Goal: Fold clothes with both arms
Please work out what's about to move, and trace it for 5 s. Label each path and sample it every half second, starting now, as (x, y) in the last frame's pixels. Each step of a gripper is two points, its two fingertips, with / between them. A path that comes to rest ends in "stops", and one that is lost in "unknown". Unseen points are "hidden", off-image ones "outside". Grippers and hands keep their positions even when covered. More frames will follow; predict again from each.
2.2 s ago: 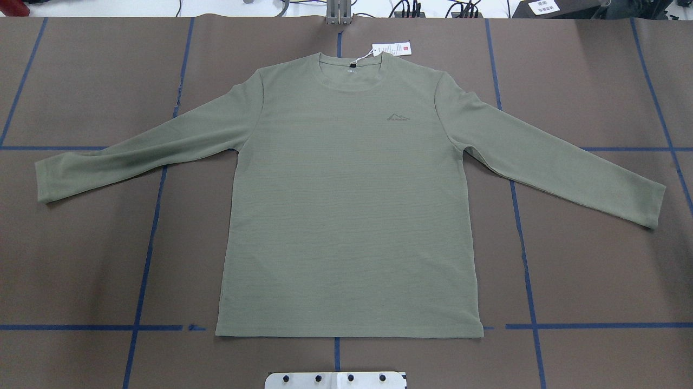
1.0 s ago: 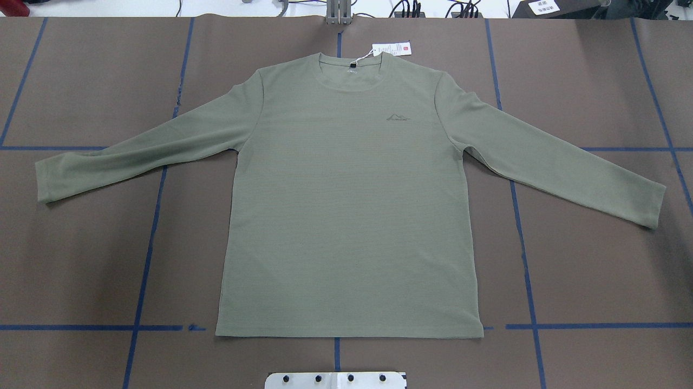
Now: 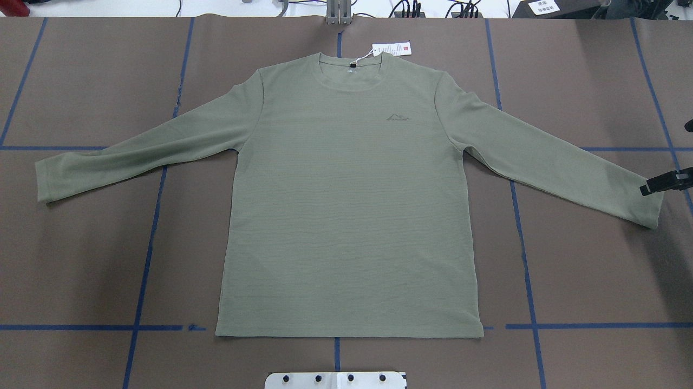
olive green long-sleeve shirt: (351, 192) (351, 192) (351, 192) (351, 192) (351, 192) (350, 192) (350, 192) (343, 192) (332, 193) (326, 194) (325, 194)
robot's right gripper: (643, 192)/(677, 187) (642, 204)/(676, 199) (640, 208)/(673, 203) (643, 210)/(667, 207) (644, 209)/(660, 206) (646, 202)/(646, 202) (631, 177)/(632, 177) (557, 113)/(558, 113) (432, 77)/(433, 77) (322, 83)/(324, 83) (282, 114)/(283, 113)

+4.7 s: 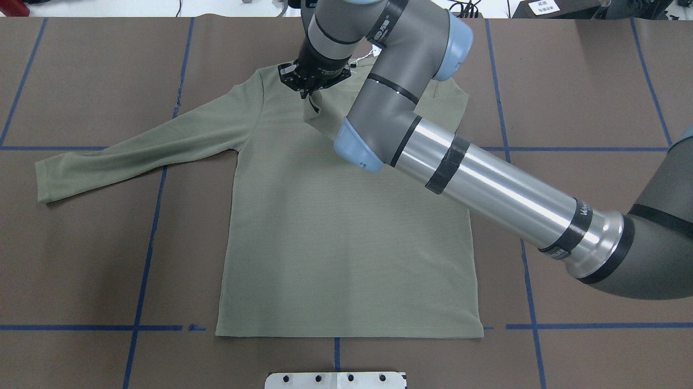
robot's left gripper: outside outside outside outside outside outside (10, 173)/(49, 164) (18, 184)/(57, 175) (22, 188)/(61, 180) (29, 187)/(60, 181) (34, 186)/(57, 181)
robot's right gripper: (303, 95)/(305, 95) (275, 117)/(276, 117) (244, 125)/(257, 122) (219, 137)/(261, 132) (240, 135)/(284, 131) (327, 124)/(370, 121) (434, 117)/(476, 111) (500, 120)/(541, 112) (508, 124)/(549, 115) stops

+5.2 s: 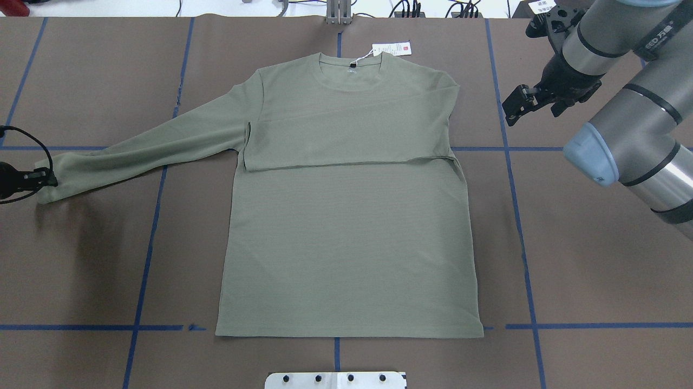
olive green long-sleeve shirt: (324, 196) (324, 196) (325, 196) (328, 196) (337, 196) (345, 197) (350, 200) stops
robot's left gripper: (36, 186)/(57, 181) (43, 184)/(52, 182) (51, 180)/(52, 180) (84, 151)/(85, 151) (163, 93)/(164, 93) (281, 67)/(282, 67) (400, 104)/(401, 103) (423, 144)/(424, 143) (453, 187)/(460, 182) (421, 191)/(458, 171) (358, 184)/(398, 170)
robot's right gripper: (509, 123)/(551, 114) (509, 123)/(551, 114) (514, 123)/(556, 114) (541, 140)/(583, 133) (579, 165)/(623, 158) (604, 172)/(647, 164) (618, 176)/(660, 168) (618, 176)/(660, 168) (613, 173)/(655, 166) (603, 167)/(644, 160) (570, 171)/(612, 166)

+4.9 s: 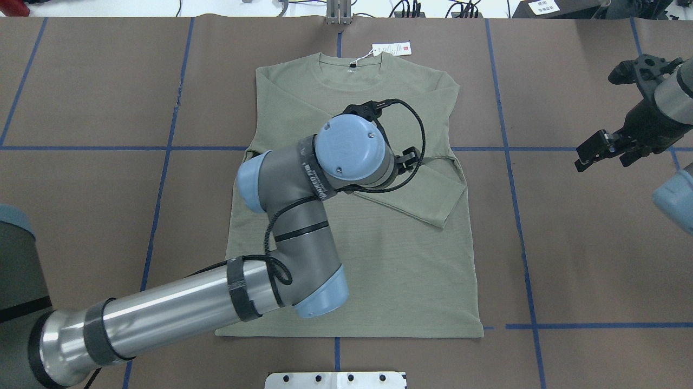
robot's left gripper: (369, 183)/(409, 168) (280, 198)/(324, 190) (215, 213)/(261, 210) (209, 215)/(255, 212) (208, 215)/(254, 212) (206, 215)/(252, 212) (205, 216)/(251, 212) (204, 216)/(251, 213) (205, 261)/(250, 254) (209, 325)/(253, 316) (211, 331)/(249, 322)
robot's right gripper: (578, 168)/(620, 163) (500, 208)/(540, 209) (456, 282)/(497, 285) (452, 321)/(494, 324) (455, 327)/(493, 330) (457, 330)/(488, 332) (464, 331)/(475, 331) (468, 330)/(469, 330) (463, 325)/(464, 325) (462, 318)/(463, 318) (462, 314)/(463, 314)

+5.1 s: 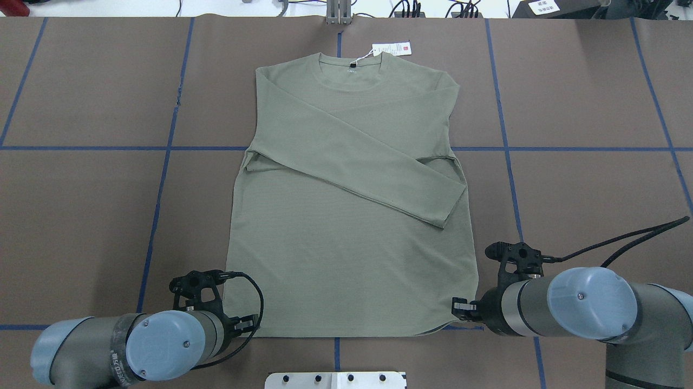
olive green long-sleeve shirt: (351, 201) (351, 201) (351, 201) (351, 200) (351, 200) (350, 220) (349, 252) (348, 249) (348, 215) (347, 191) (346, 184)
robot's left gripper: (212, 331)/(249, 322) (213, 330)/(245, 323) (213, 332)/(244, 325) (226, 329)/(236, 327) (233, 326)/(235, 325) (220, 340)/(223, 340) outside (207, 380)/(210, 380) (211, 278)/(214, 278) (209, 196)/(211, 195) (221, 151)/(223, 151)
robot's right gripper: (462, 314)/(463, 314) (464, 312)/(466, 312) (465, 311)/(466, 311) (466, 309)/(467, 310) (467, 305)/(469, 306) (480, 328)/(481, 328) (496, 383)/(498, 383) (500, 340)/(501, 341) (489, 245)/(490, 245) (471, 177)/(472, 178) (452, 141)/(453, 142)

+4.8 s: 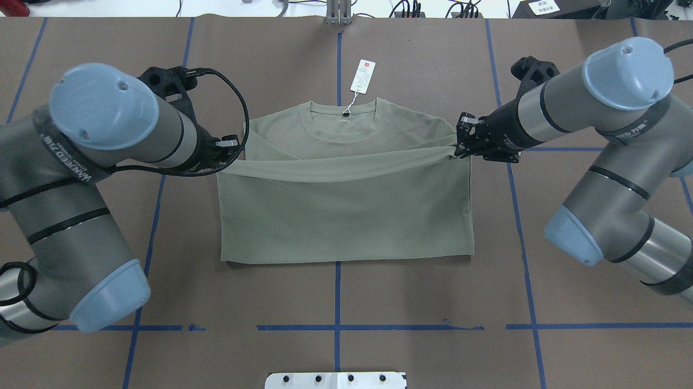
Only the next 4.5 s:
robot's left gripper: (218, 164)/(220, 163) (227, 139)/(229, 138) (232, 124)/(234, 123) (234, 117)/(236, 117) (238, 113)/(240, 113) (238, 111)/(239, 111) (241, 109)/(243, 109) (233, 111)/(254, 104) (226, 111)/(263, 98) (226, 111)/(263, 97)
robot's right gripper: (458, 153)/(459, 154) (446, 127)/(448, 128) (439, 112)/(441, 113) (441, 111)/(442, 111) (443, 108)/(444, 108) (445, 106)/(446, 107) (441, 110)/(443, 111) (432, 105)/(458, 120) (431, 143)/(465, 160) (449, 195)/(484, 210)

